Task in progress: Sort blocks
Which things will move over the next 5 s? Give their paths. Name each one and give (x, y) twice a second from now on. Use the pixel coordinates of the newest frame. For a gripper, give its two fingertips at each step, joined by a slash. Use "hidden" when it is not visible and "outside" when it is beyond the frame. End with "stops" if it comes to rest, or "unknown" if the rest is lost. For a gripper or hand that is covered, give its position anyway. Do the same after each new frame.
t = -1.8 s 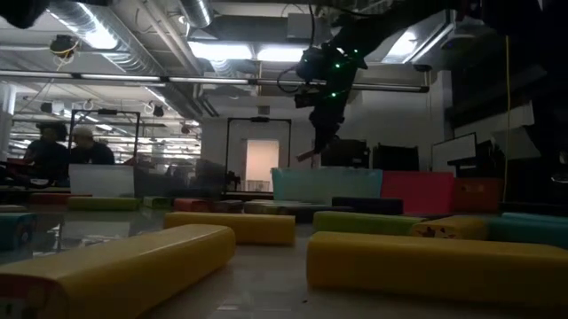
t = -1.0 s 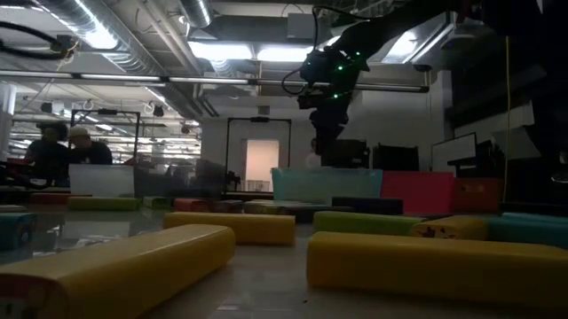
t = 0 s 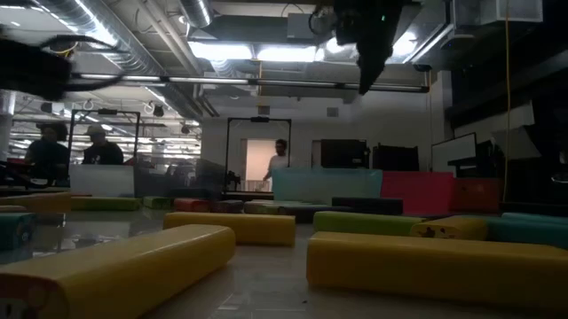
yellow block: (32, 204) (211, 183) (316, 117) (326, 74) (331, 51) (333, 43) (352, 51) (403, 74) (432, 111) (451, 147) hidden
robot's left gripper: outside (194, 195)/(196, 195) (303, 131)/(304, 122) (312, 86)/(310, 71) (322, 67)/(319, 51) (320, 67)/(316, 48) (328, 92)/(324, 63) (337, 120)/(340, 105) (387, 178)/(393, 175) (385, 192)/(390, 191) (375, 203)/(378, 205)
robot's right gripper: (364, 83)/(363, 89) (396, 65)/(380, 75) (393, 81)/(374, 89) (364, 52)/(344, 51) (352, 36)/(330, 37) (345, 37)/(338, 37) (366, 48)/(361, 48) (412, 66)/(412, 64) (445, 115)/(448, 113) (457, 145)/(461, 143) (457, 162)/(465, 158)

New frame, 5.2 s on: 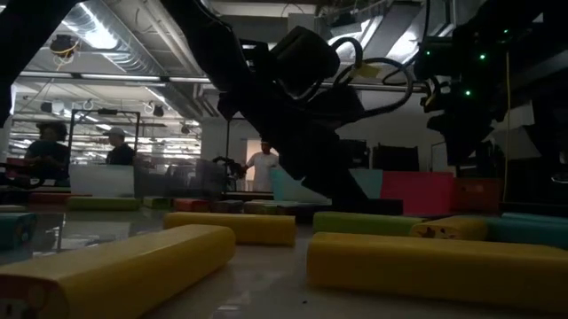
dark blue block: (367, 207) (368, 185) (273, 122) (210, 118) (185, 150) hidden hidden hidden hidden hidden hidden
teal block: (541, 222) (541, 222) (541, 222) (541, 222) (541, 222) (541, 222) (533, 216) (493, 187) (393, 118) (314, 63) (264, 29)
robot's left gripper: (367, 210)/(369, 213) (368, 180)/(368, 180) (275, 101)/(275, 100) (201, 117)/(202, 118) (184, 151)/(188, 154) (181, 153)/(188, 158) (190, 159)/(197, 161) (227, 148)/(234, 141) (244, 131)/(247, 118) (269, 94)/(277, 89) (280, 40)/(292, 28)
robot's right gripper: (455, 163)/(466, 159) (428, 124)/(436, 122) (433, 106)/(438, 113) (474, 140)/(482, 150) (503, 178)/(515, 188) (520, 225)/(537, 231) (524, 237)/(530, 239) (436, 178)/(440, 182) (329, 88)/(333, 90) (306, 53)/(312, 55) (274, 3)/(281, 8)

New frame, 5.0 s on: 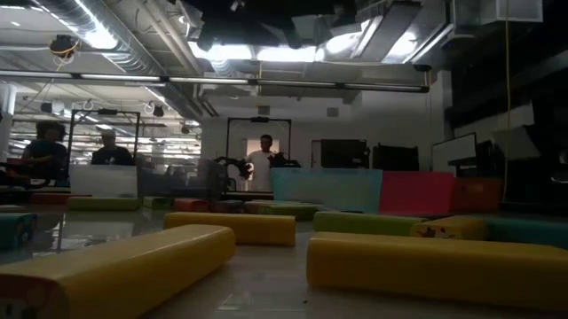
teal block: (264, 29) (257, 28) (250, 27) (219, 38) (153, 66) (147, 103) (141, 139) (136, 168) hidden hidden hidden
teal block: (529, 233) (529, 233) (529, 233) (529, 233) (529, 233) (529, 233) (529, 233) (529, 233) (529, 233) (502, 211) (389, 149)
robot's left gripper: (280, 40)/(292, 28) (282, 31)/(294, 20) (285, 29)/(288, 27) (255, 61)/(258, 61) (155, 84)/(158, 85) (138, 106)/(142, 108) (128, 147)/(133, 151) (131, 162)/(140, 166) (135, 168)/(145, 171) (139, 158)/(148, 161) (157, 120)/(165, 116)
robot's right gripper: (274, 3)/(281, 8) outside outside outside (313, 33)/(320, 45) (331, 102)/(330, 117) (460, 138)/(456, 148) (530, 120)/(528, 138) (546, 218)/(541, 215) (565, 258)/(559, 251) (377, 121)/(379, 121)

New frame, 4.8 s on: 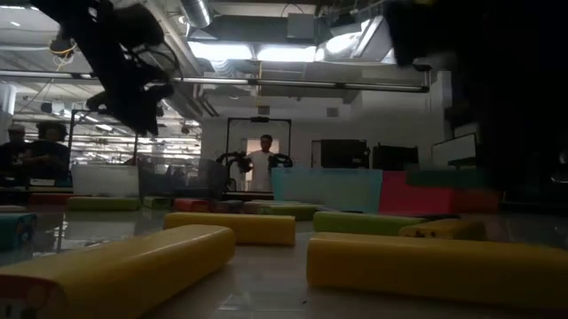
teal block: (461, 178) (281, 107) (193, 92) (186, 102) (191, 103) (190, 104) (185, 107) (179, 118) (130, 151) hidden hidden
robot's left gripper: (148, 133)/(157, 133) (160, 107)/(167, 100) (166, 97)/(173, 87) (181, 89)/(187, 79) (188, 102)/(195, 93) (188, 106)/(195, 97) (193, 115)/(198, 110) (180, 124)/(182, 123) (131, 141)/(138, 142) (133, 141)/(143, 143) (183, 124)/(188, 120)
robot's right gripper: (483, 180)/(480, 178) (251, 90)/(256, 90) (197, 102)/(204, 103) (195, 109)/(202, 111) (202, 120)/(210, 121) (198, 116)/(206, 118) (191, 109)/(199, 111) (191, 112)/(208, 117) (243, 138)/(253, 140) (269, 149)/(273, 149) (306, 154)/(301, 153)

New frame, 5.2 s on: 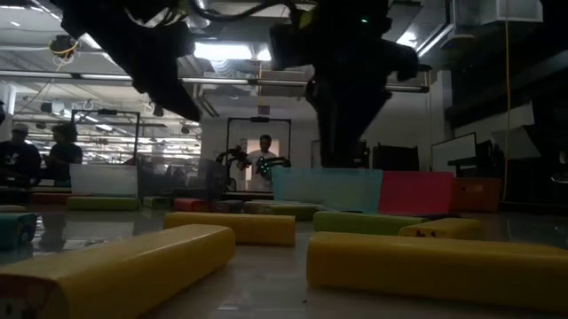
red block: (192, 206) (192, 206) (190, 206) (223, 181) (282, 140) hidden hidden hidden hidden hidden hidden
dark blue block: (317, 214) (317, 214) (317, 214) (317, 214) (317, 214) (317, 214) (317, 214) (317, 214) (312, 204) (299, 180) (270, 143)
robot's left gripper: (200, 121)/(198, 117) (203, 183)/(188, 189) (203, 210)/(189, 214) (216, 194)/(211, 195) (301, 115)/(301, 115) (304, 155)/(307, 159) (289, 139)/(293, 140) (236, 138)/(238, 137) (215, 150)/(215, 150) (191, 153)/(191, 152) (136, 114)/(134, 110)
robot's right gripper: (338, 161)/(328, 158) (378, 165)/(364, 161) (377, 165)/(363, 161) (405, 156)/(388, 151) (417, 143)/(403, 136) (390, 148)/(388, 142) (332, 139)/(348, 142) (319, 170)/(346, 176) (318, 205)/(348, 210) (316, 222)/(330, 223) (235, 124)/(247, 129)

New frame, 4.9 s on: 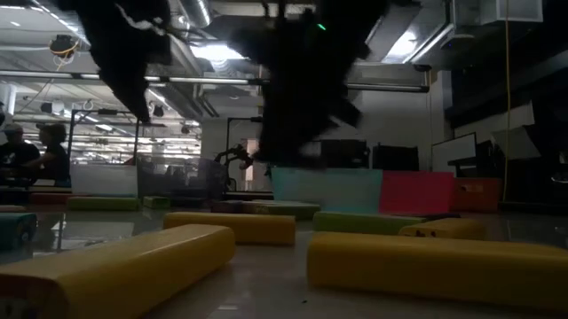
dark blue block: (289, 160) (210, 91) (205, 124) hidden hidden hidden hidden hidden hidden hidden hidden
red block: (59, 198) (59, 198) (59, 198) (59, 198) (59, 198) (59, 198) (59, 198) (96, 200) (105, 200) (105, 200) (110, 196)
robot's left gripper: (146, 122)/(145, 119) (106, 99)/(107, 93) (103, 100)/(105, 93) (104, 100)/(106, 94) (70, 151)/(72, 148) (81, 168)/(87, 170) (80, 193)/(88, 197) (106, 197)/(117, 199) (142, 184)/(146, 185) (129, 195)/(128, 197) (125, 205)/(125, 206)
robot's right gripper: (257, 151)/(270, 155) (197, 73)/(205, 78) (199, 115)/(205, 119) (194, 119)/(206, 127) (192, 87)/(202, 98) (196, 72)/(203, 87) (200, 85)/(205, 102) (210, 55)/(214, 71) (252, 55)/(253, 72) (269, 65)/(269, 81) (311, 64)/(305, 78)

